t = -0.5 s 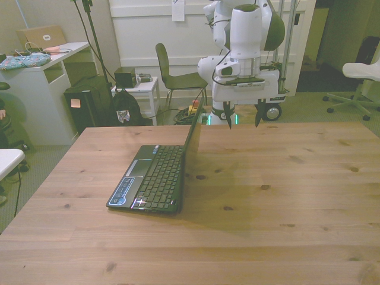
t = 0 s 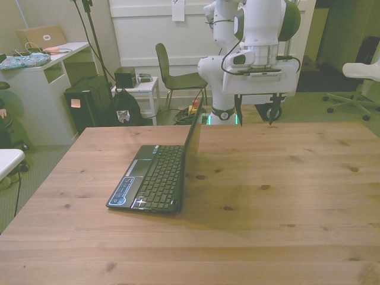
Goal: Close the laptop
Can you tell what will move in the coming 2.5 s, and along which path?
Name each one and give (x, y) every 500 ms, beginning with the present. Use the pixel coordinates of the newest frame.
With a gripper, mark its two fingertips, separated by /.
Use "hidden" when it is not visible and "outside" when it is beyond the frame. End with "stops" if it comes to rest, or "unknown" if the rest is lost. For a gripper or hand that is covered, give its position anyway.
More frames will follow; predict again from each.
gripper: (242, 123)/(269, 122) (222, 127)/(254, 129) (217, 128)/(248, 131) (214, 128)/(235, 131) (199, 127)/(204, 128) (169, 127)/(169, 127)

